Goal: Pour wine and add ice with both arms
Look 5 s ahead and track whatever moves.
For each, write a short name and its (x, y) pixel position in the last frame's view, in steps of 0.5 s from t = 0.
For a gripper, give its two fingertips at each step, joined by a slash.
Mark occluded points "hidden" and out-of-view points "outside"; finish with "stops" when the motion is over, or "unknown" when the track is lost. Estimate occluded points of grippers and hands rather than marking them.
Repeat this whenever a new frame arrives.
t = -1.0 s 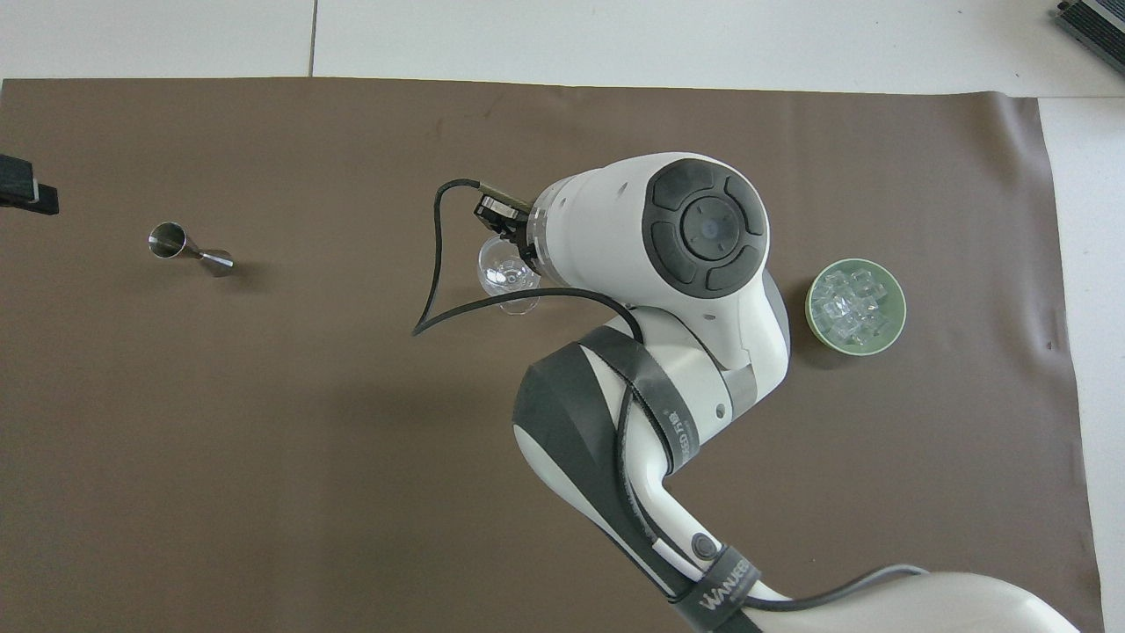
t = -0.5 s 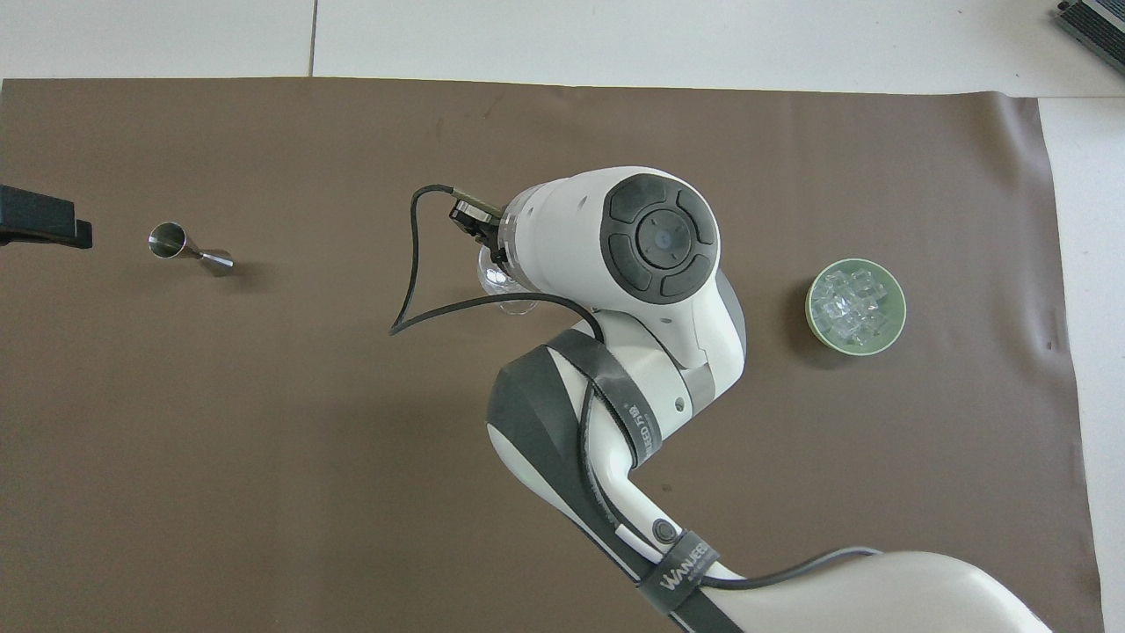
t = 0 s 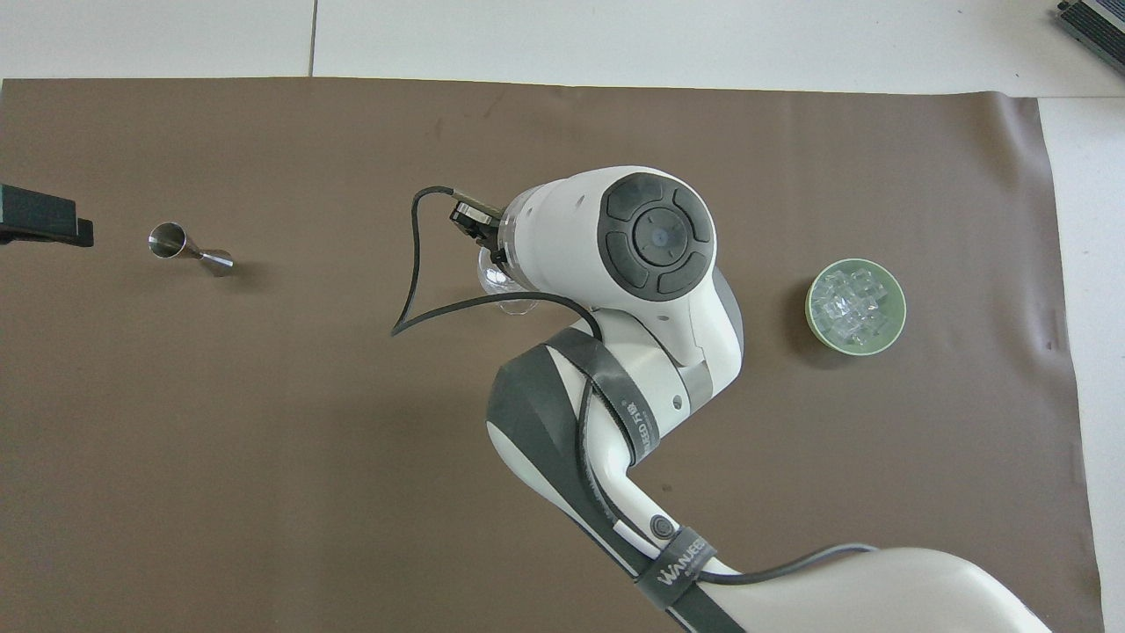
robot's left gripper: (78, 232)/outside (83, 229)/outside (80, 225)/outside (78, 221)/outside (69, 207)/outside (70, 206)/outside (72, 206)/outside (76, 207)/outside (80, 217)/outside (80, 243)/outside (56, 284)/outside
robot's right gripper: (501, 246)/(485, 236) (502, 250)/(486, 241) (516, 258)/(473, 233) (532, 255)/(465, 215) (618, 203)/(544, 164) (790, 168)/(709, 135) (924, 173)/(839, 133) (1025, 215)/(933, 181) (1090, 263)/(995, 241) (1093, 280)/(998, 261) (1068, 283)/(974, 266)

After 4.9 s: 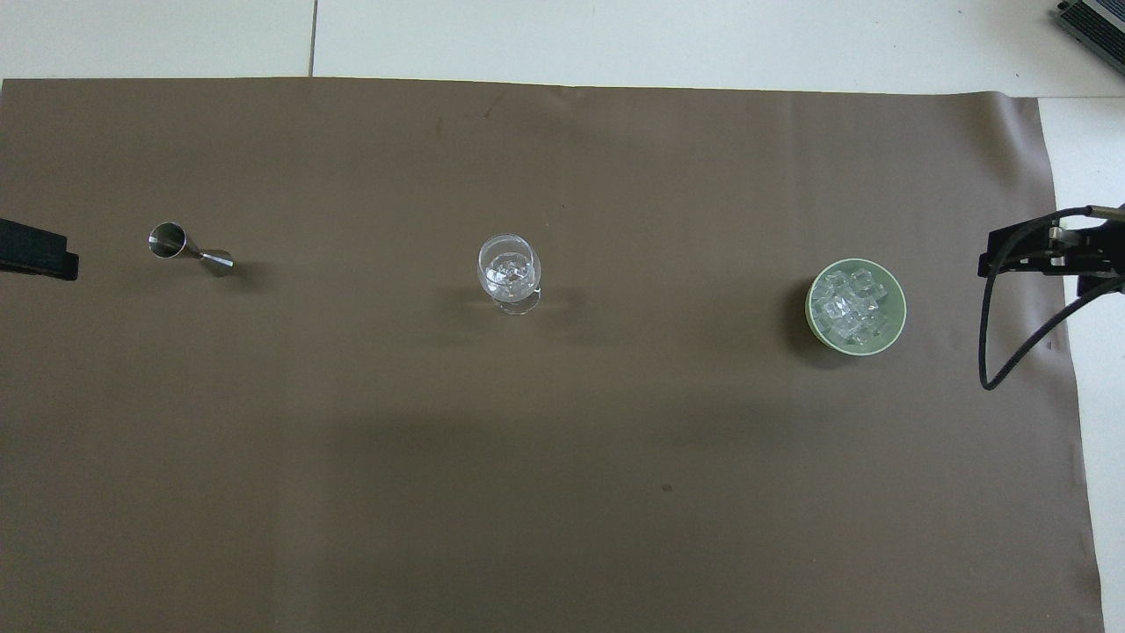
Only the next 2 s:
robot's left gripper: (59, 276)/outside (71, 299)/outside (40, 310)/outside (43, 323)/outside (55, 330)/outside
robot's right gripper: (1072, 283)/(979, 266) (1062, 286)/(967, 271) (1038, 296)/(941, 276) (1042, 296)/(945, 275) (1049, 297)/(951, 275)

